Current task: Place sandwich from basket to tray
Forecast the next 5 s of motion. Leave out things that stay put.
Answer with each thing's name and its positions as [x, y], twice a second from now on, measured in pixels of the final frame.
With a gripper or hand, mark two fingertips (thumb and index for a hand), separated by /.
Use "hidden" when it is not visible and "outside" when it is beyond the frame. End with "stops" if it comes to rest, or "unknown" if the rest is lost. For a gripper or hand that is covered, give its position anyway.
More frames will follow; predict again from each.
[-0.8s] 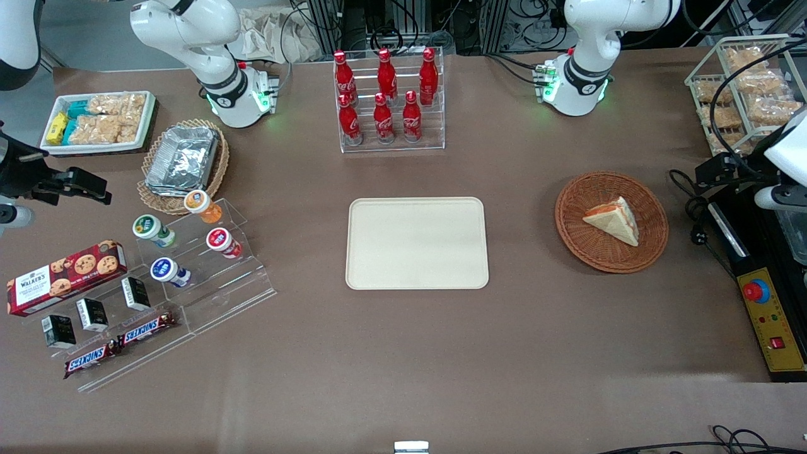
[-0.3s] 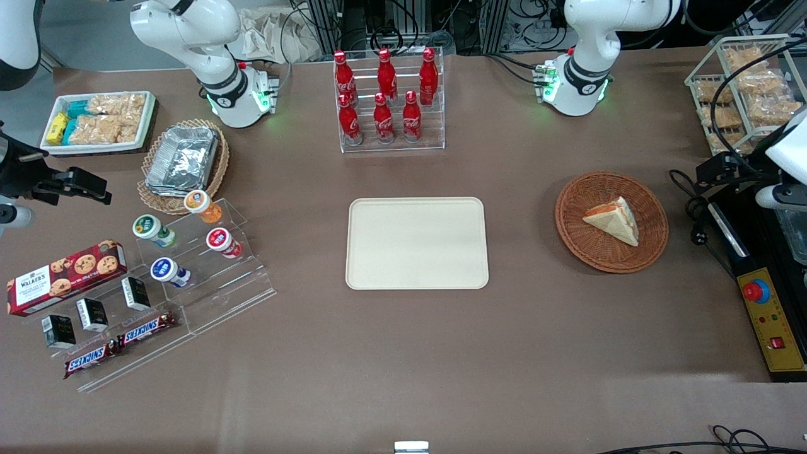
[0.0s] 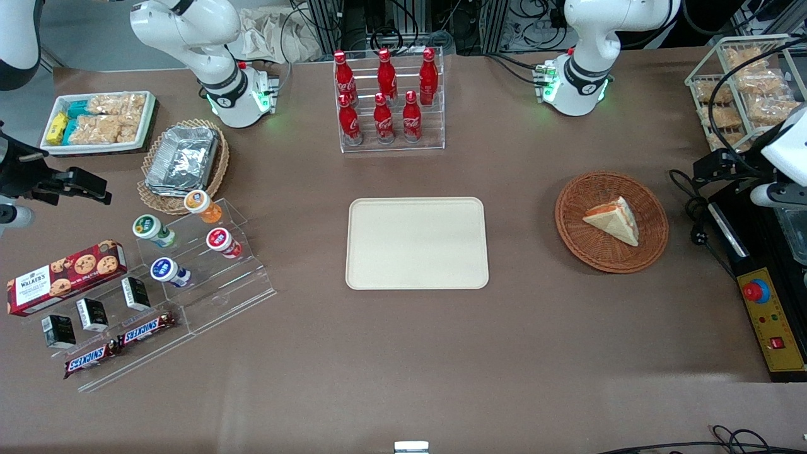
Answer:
gripper: [694, 184]/[746, 189] [668, 177]/[714, 178] [626, 187]/[665, 177] [611, 199]/[641, 180] [609, 208]/[631, 183] [609, 217]/[624, 189] [614, 225]/[625, 196] [611, 224]/[620, 200] [612, 221]/[617, 210] [624, 214]/[628, 207] [655, 206]/[662, 199]

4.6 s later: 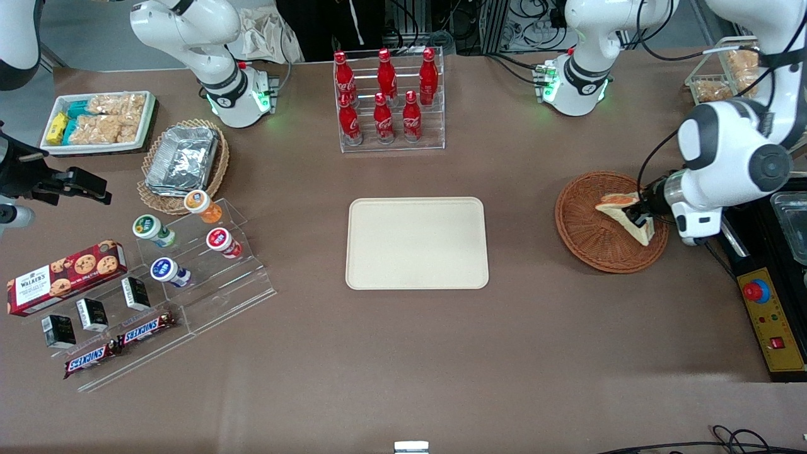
triangular sandwich: [628, 217] [601, 219] [573, 222] [546, 224] [501, 241] [476, 246] stops
human hand on the left: outside outside outside outside outside outside outside outside [481, 10]/[485, 25] [509, 6]/[507, 21] outside
gripper: [627, 213]/[631, 206] [656, 204]/[663, 198] [599, 197]/[609, 193] [544, 210]/[555, 207] [496, 226]/[505, 224] [474, 232]/[484, 230] [468, 232]/[478, 231] [460, 236]/[484, 233] [473, 248]/[508, 240] [511, 255]/[549, 246] [569, 248]/[612, 243]

